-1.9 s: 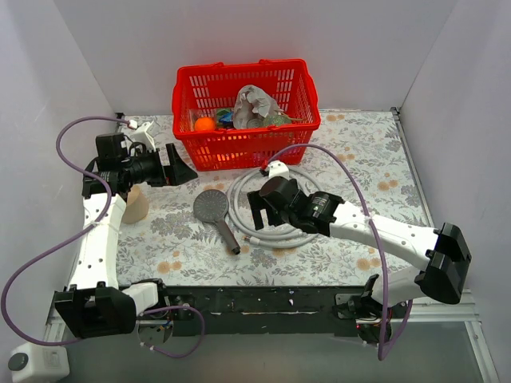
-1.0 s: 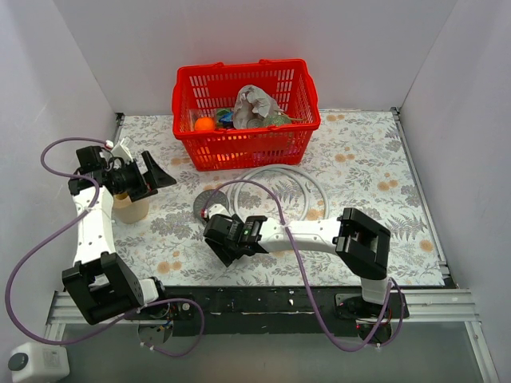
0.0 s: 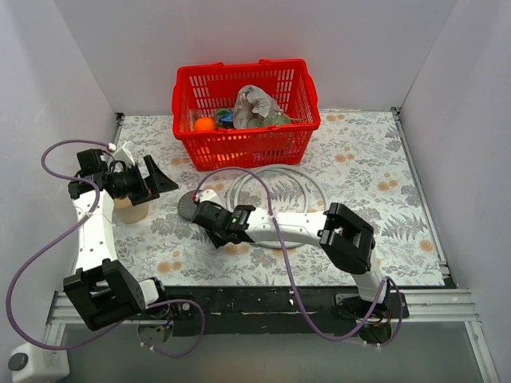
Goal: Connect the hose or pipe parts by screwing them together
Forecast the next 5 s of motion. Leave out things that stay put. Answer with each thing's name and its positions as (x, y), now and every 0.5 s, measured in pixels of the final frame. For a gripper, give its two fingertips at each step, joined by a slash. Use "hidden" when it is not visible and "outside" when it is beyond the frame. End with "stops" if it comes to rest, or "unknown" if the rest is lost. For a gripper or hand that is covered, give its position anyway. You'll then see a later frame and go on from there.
grey shower head: (200, 216) (198, 194) (196, 186) (184, 188) (176, 188) (176, 188) (177, 184) (176, 179) (180, 184) (181, 188) (181, 188)
robot's left gripper: (159, 195)/(177, 185) (166, 195)/(180, 180) (172, 197)/(183, 179) (172, 187)/(180, 166) (174, 180)/(177, 168) (174, 180)/(178, 167) (173, 176)/(178, 162) (173, 170)/(175, 165) (176, 179)/(178, 174) (176, 184)/(178, 180) (175, 184)/(178, 180)
robot's right gripper: (217, 237)/(224, 232) (208, 206)/(216, 203) (205, 198)/(213, 195) (194, 200)/(203, 197) (185, 208)/(194, 204) (186, 209)/(195, 205) (188, 205)/(197, 202) (187, 205)/(196, 203) (230, 219)/(251, 210) (250, 235)/(260, 226) (252, 241)/(258, 233)

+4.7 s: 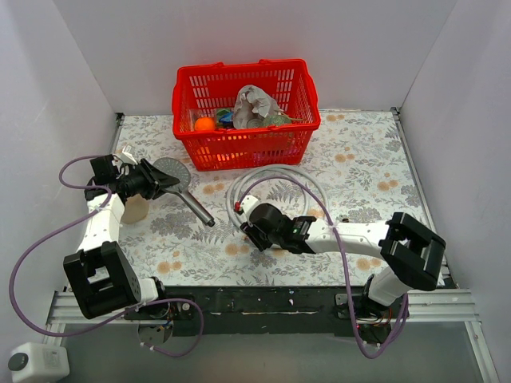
grey shower head: (181, 188) (181, 188) (181, 188) (180, 188) (189, 194) (197, 200) (199, 202) (200, 199) (202, 196) stops
robot's left gripper: (175, 185)/(178, 180) (174, 184)/(177, 180) (174, 184)/(176, 180) (174, 184)/(176, 180) (176, 187)/(178, 182) (191, 193)/(194, 189) (192, 196)/(195, 192) (197, 195)/(199, 192) (198, 191)/(200, 188) (198, 186)/(201, 183) (198, 182)/(201, 180)
robot's right gripper: (252, 239)/(259, 232) (253, 244)/(259, 237) (250, 248)/(254, 243) (243, 249)/(244, 247) (242, 245)/(244, 243) (240, 246)/(242, 244) (236, 244)/(238, 243) (234, 241)/(236, 239) (236, 233)/(239, 232) (234, 231)/(236, 229) (232, 229)/(234, 229)

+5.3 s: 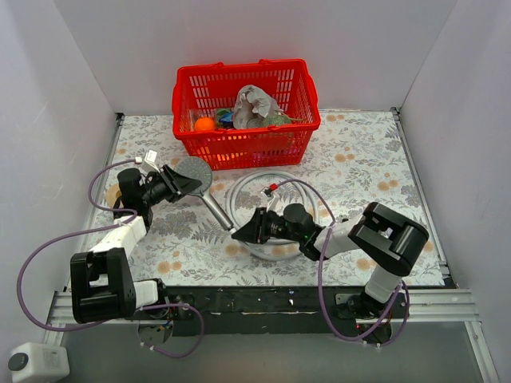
grey shower head: (202, 191) (202, 205) (200, 204) (199, 204) (198, 204) (197, 203) (199, 199) (200, 199) (199, 201) stops
robot's left gripper: (199, 185)/(201, 183) (198, 201)/(200, 197) (194, 200)/(197, 197) (194, 200)/(197, 196) (193, 200)/(196, 196) (193, 198)/(196, 194) (195, 193)/(198, 189) (196, 193)/(199, 189) (195, 196)/(197, 192) stops
robot's right gripper: (232, 232)/(235, 232) (228, 205)/(239, 197) (227, 241)/(239, 225) (230, 246)/(240, 233) (228, 242)/(233, 237) (228, 239)/(232, 235) (227, 238)/(229, 236) (225, 240)/(229, 236) (237, 229)/(251, 216) (219, 248)/(231, 231) (228, 245)/(236, 235)

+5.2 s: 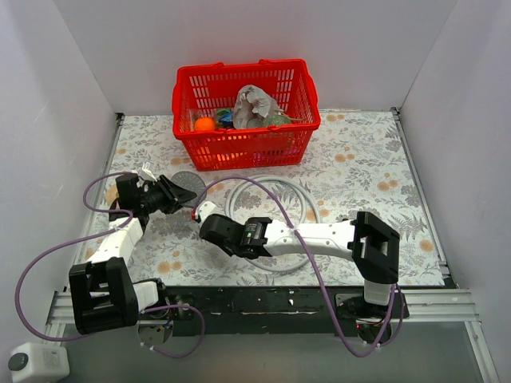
robot's right gripper: (227, 242)/(230, 238) (227, 239)/(230, 235) (222, 239)/(224, 238) (225, 240)/(227, 240) (226, 221)/(237, 210) (235, 254)/(246, 239) (230, 246)/(237, 236) (228, 242)/(232, 237) (229, 235)/(231, 232) (226, 234)/(228, 234) (229, 213)/(237, 206)

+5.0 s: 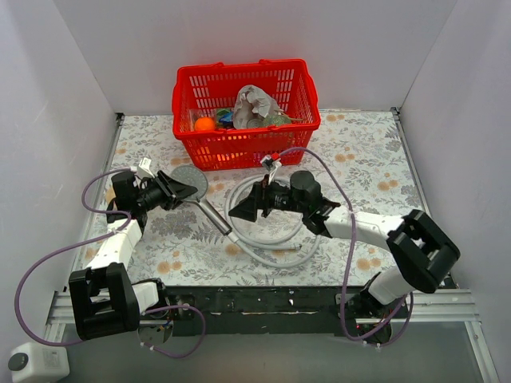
robot's right gripper: (229, 211)/(238, 204) (221, 237)/(240, 214) (231, 242)/(242, 228) (231, 237)/(235, 232) (228, 233)/(232, 230) (227, 230)/(229, 229) (226, 222)/(229, 221) (219, 214)/(235, 197) (231, 238)/(239, 225) (235, 233)/(236, 232) (228, 233)/(230, 231)

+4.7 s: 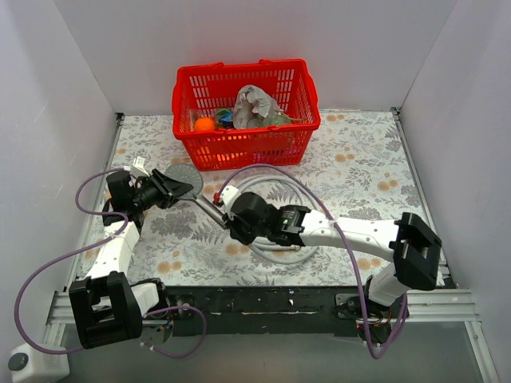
grey shower head: (195, 195) (193, 189) (196, 195) (204, 208) (203, 216) (196, 220) (193, 219) stops
coiled grey hose: (273, 219) (271, 219) (272, 222) (272, 228) (269, 232) stops
robot's left gripper: (190, 190)/(192, 186) (189, 184)/(191, 180) (191, 189)/(194, 186) (197, 203)/(202, 202) (201, 209)/(207, 209) (174, 213)/(187, 207) (171, 189)/(191, 186) (207, 194)/(222, 208) (265, 237)/(270, 258) (282, 243)/(283, 263) (291, 242)/(292, 261)
robot's right gripper: (232, 233)/(234, 231) (225, 233)/(227, 232) (226, 223)/(240, 211) (269, 206)/(293, 201) (284, 205)/(308, 204) (286, 206)/(311, 205) (293, 202)/(318, 203) (313, 197)/(336, 202) (338, 201)/(361, 211) (343, 213)/(364, 225) (340, 212)/(361, 224)

